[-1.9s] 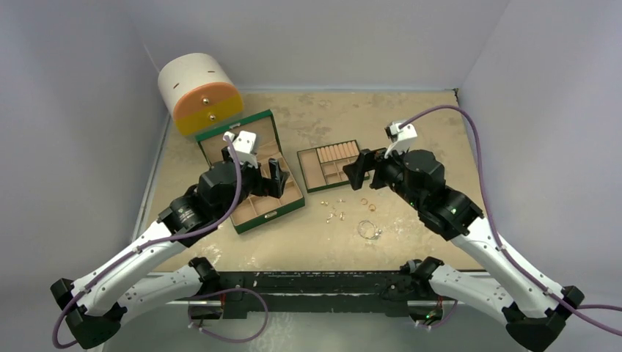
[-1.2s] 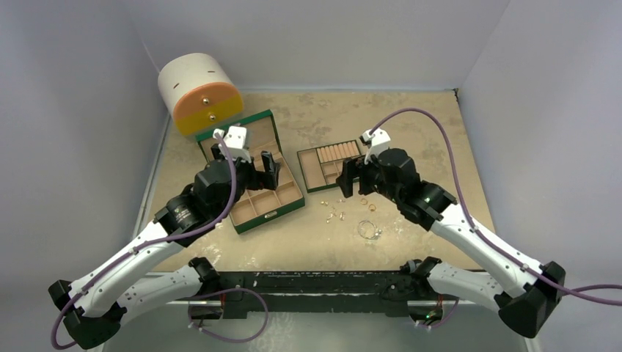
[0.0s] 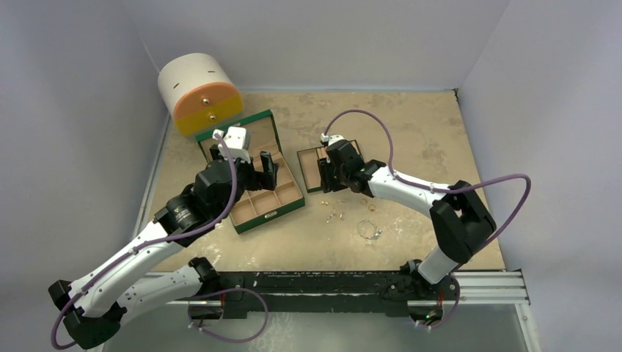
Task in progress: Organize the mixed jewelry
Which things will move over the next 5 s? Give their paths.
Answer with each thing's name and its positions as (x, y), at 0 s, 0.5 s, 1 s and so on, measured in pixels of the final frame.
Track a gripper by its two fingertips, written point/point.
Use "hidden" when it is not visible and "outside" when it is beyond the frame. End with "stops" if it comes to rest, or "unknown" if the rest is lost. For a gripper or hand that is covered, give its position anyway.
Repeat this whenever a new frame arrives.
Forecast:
small round gold earring: (323, 202) (323, 202) (323, 202) (323, 202) (324, 202) (325, 195) (328, 188) hidden hidden hidden (327, 168)
robot's right gripper: (322, 185)/(332, 182) (319, 193)/(324, 191) (321, 194)/(324, 193) (322, 198)/(325, 197) (322, 199)/(322, 199) (322, 197)/(322, 197) (331, 176)/(331, 176) (339, 163)/(339, 163) (329, 165)/(329, 165) stops

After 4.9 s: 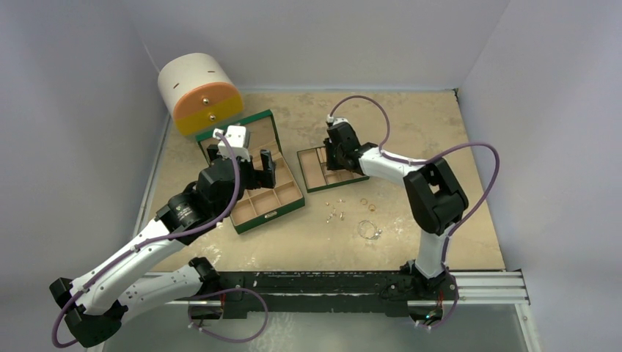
robot's right gripper: (328, 164)/(331, 163) (332, 172)/(336, 172) (324, 189)/(328, 188) (319, 198)/(325, 197) (322, 202)/(326, 201) (324, 201)/(324, 201) (325, 191)/(327, 191) (322, 195)/(329, 193) (322, 202)/(330, 200) stops

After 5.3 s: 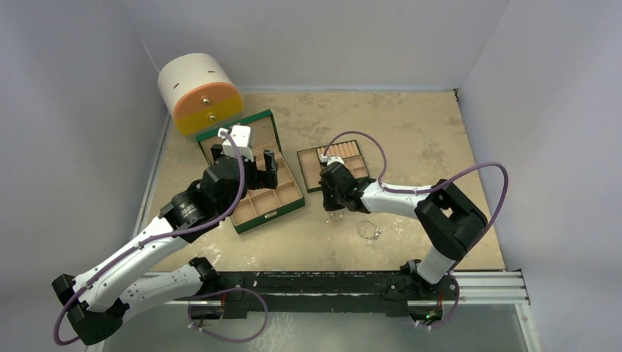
robot's right gripper: (325, 205)/(326, 204) (324, 203)/(324, 203) (326, 201)/(326, 201) (327, 174)/(327, 174) (332, 165)/(332, 165) (328, 164)/(328, 164) (325, 164)/(328, 163) (329, 164)/(333, 164) (343, 178)/(349, 177) (346, 195)/(353, 194) (339, 212)/(346, 212)

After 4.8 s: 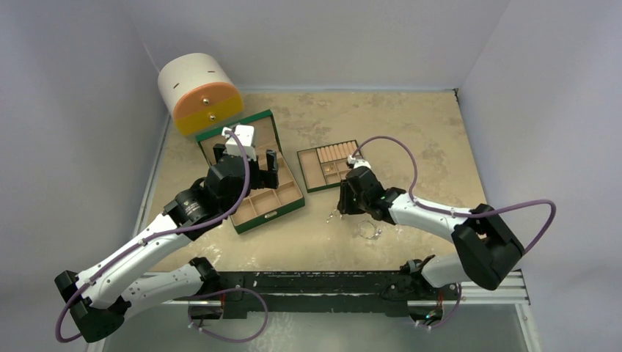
robot's right gripper: (338, 206)/(345, 206) (338, 211)/(345, 211) (337, 214)/(342, 214) (338, 214)/(339, 214) (340, 214)/(340, 214) (343, 203)/(343, 203) (347, 168)/(347, 168) (347, 161)/(347, 161) (342, 162)/(342, 162) stops

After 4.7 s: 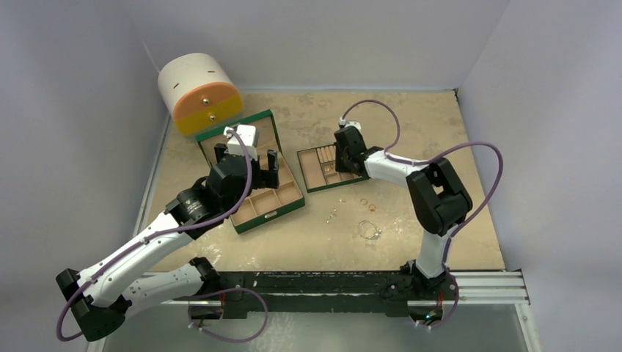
robot's right gripper: (339, 165)/(342, 165) (342, 165)/(345, 165) (330, 199)/(335, 199) (325, 212)/(331, 212) (328, 220)/(334, 220) (327, 220)/(330, 220) (328, 221)/(328, 221) (331, 219)/(331, 219) (333, 194)/(333, 194) (349, 164)/(349, 164) (348, 165)/(348, 165)

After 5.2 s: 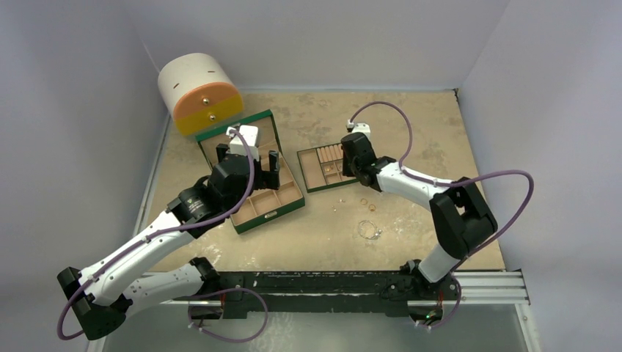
tiny gold stud earring: (341, 200) (341, 200) (341, 200) (341, 200) (341, 200) (341, 200) (341, 200) (341, 200) (341, 200) (342, 198) (344, 187)
robot's right gripper: (348, 165)/(348, 165) (346, 164)/(346, 164) (344, 165)/(346, 165) (343, 160)/(347, 160) (346, 165)/(350, 165) (345, 179)/(349, 179) (344, 194)/(349, 194) (341, 198)/(345, 198) (343, 198)/(343, 198) (344, 197)/(344, 197) (349, 178)/(349, 178)

